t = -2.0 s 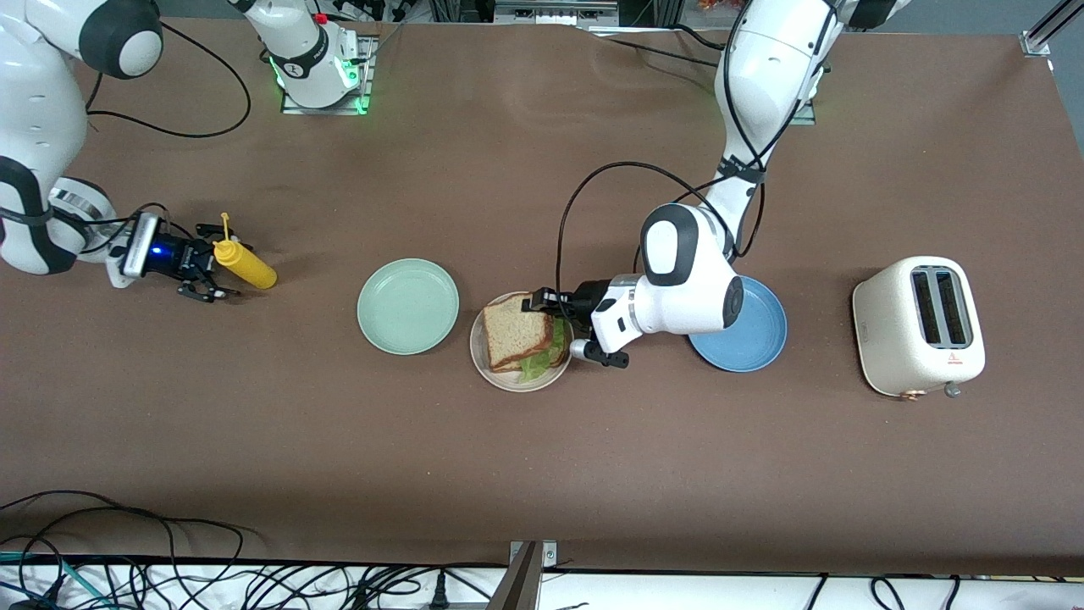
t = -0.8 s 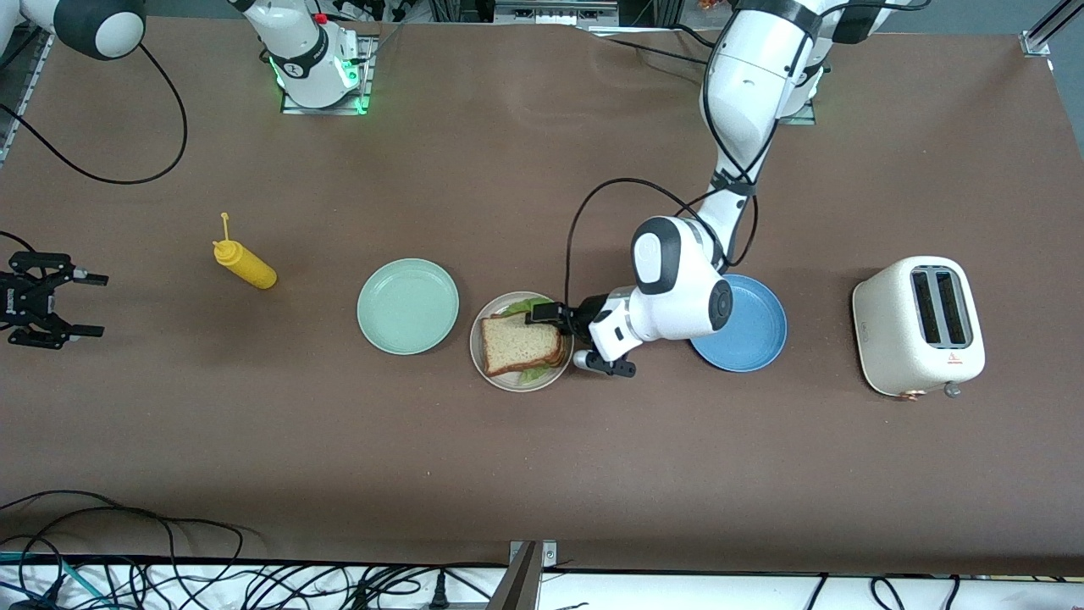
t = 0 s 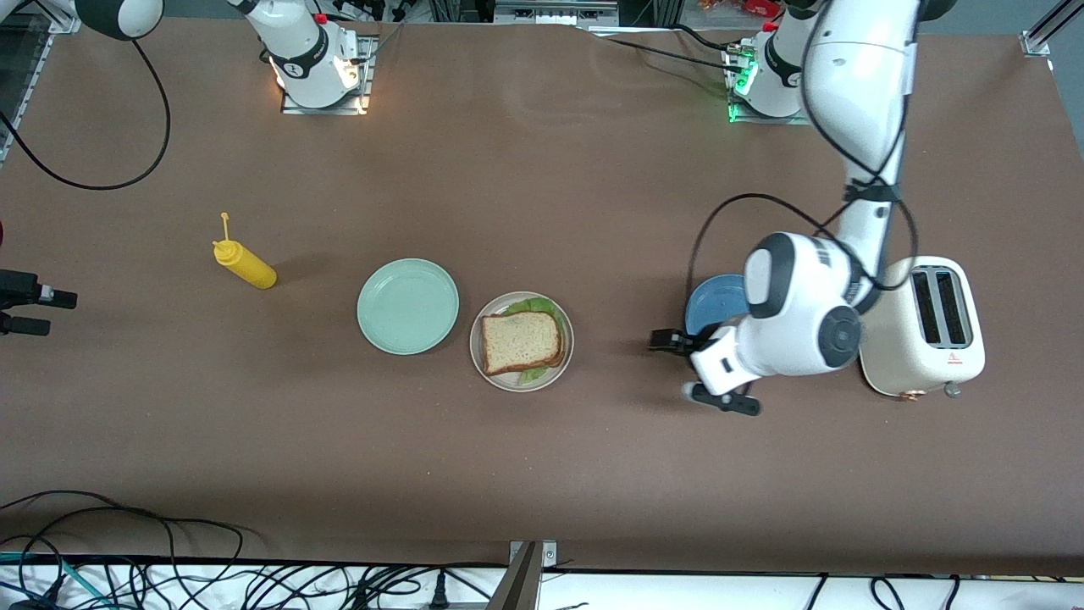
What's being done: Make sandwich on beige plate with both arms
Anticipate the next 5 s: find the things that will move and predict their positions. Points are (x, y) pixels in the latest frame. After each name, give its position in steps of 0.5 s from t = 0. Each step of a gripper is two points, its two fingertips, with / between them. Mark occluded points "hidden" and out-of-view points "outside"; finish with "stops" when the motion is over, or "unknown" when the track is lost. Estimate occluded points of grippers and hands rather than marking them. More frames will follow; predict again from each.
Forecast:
robot's left gripper: (654, 345)/(696, 358) (765, 340)/(814, 353) (835, 320)/(889, 329) (900, 277)/(963, 283) (946, 213)/(1013, 218) (949, 174)/(1018, 178) (939, 180)/(1006, 182) (922, 202)/(987, 204) (920, 203)/(986, 207) (916, 208)/(981, 211) (914, 210)/(980, 213)
robot's right gripper: (51, 327)/(77, 302) (42, 319)/(75, 306) (53, 315)/(91, 308) (23, 292)/(82, 293) (1, 245)/(67, 246) (54, 240)/(114, 244) (60, 249)/(122, 251) (62, 255)/(123, 262) (44, 256)/(107, 264) (40, 250)/(104, 259) (37, 249)/(102, 258)

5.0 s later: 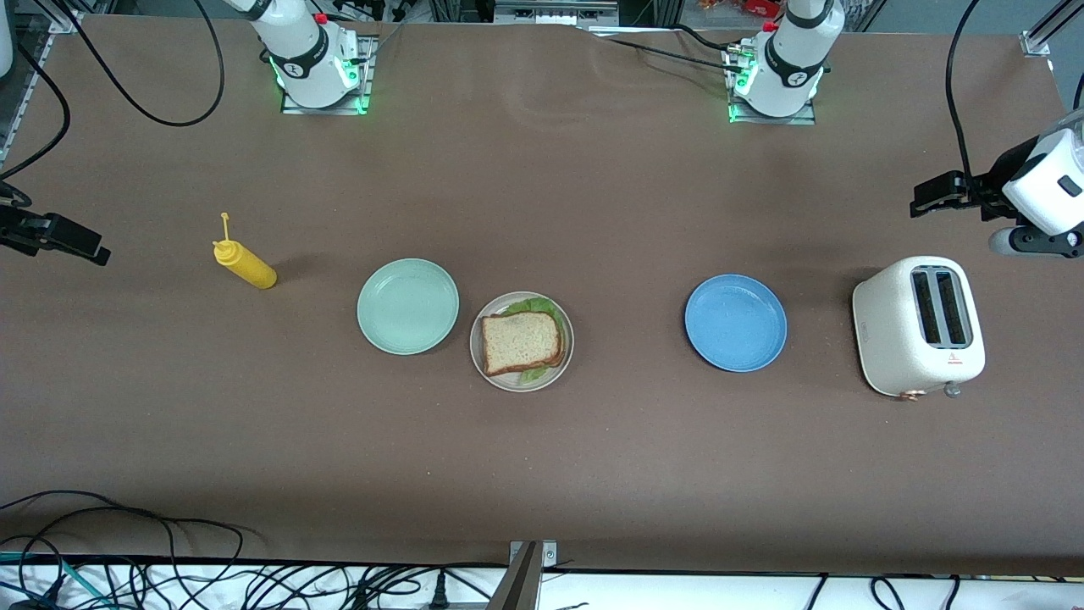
robot's left gripper: (914, 210)/(979, 213) (914, 210)/(980, 213) (914, 210)/(980, 213) (914, 210)/(979, 213) (914, 210)/(979, 213) (913, 210)/(978, 214) (913, 210)/(978, 214) (909, 211)/(975, 215) (901, 215)/(965, 219) (887, 216)/(949, 222) (825, 246)/(877, 251)

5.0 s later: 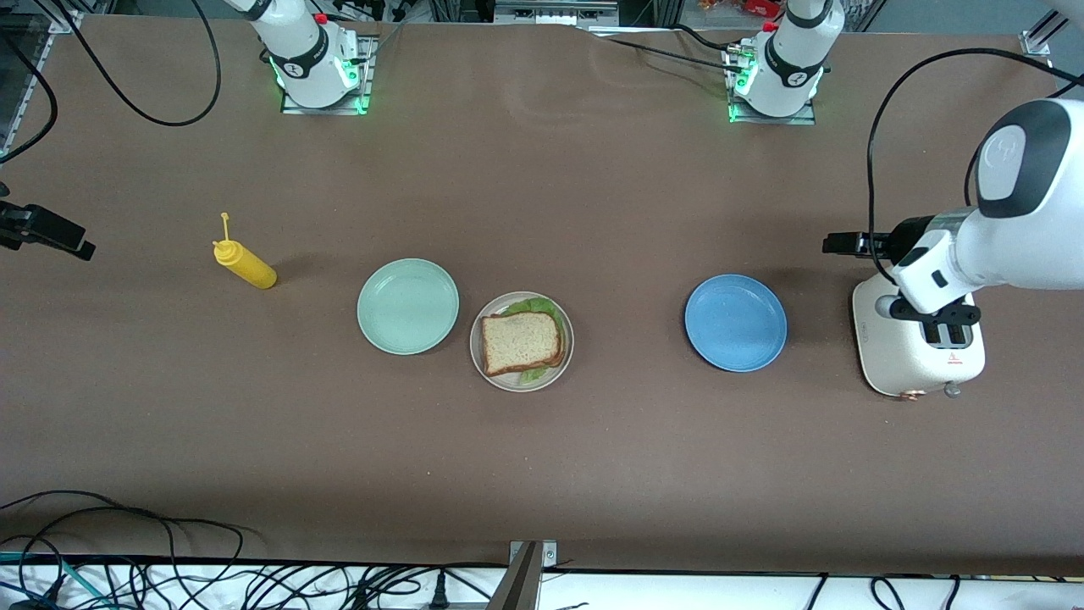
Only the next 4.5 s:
robot's left gripper: (827, 244)/(878, 250) (857, 252)/(914, 258) (891, 252)/(954, 256) stops
robot's right gripper: (21, 244)/(87, 253) (20, 243)/(86, 253) (20, 243)/(86, 252) (20, 243)/(86, 252) (19, 242)/(85, 252) (9, 237)/(76, 247) (4, 232)/(70, 243) (7, 216)/(72, 228) outside/(53, 226) outside/(44, 224)

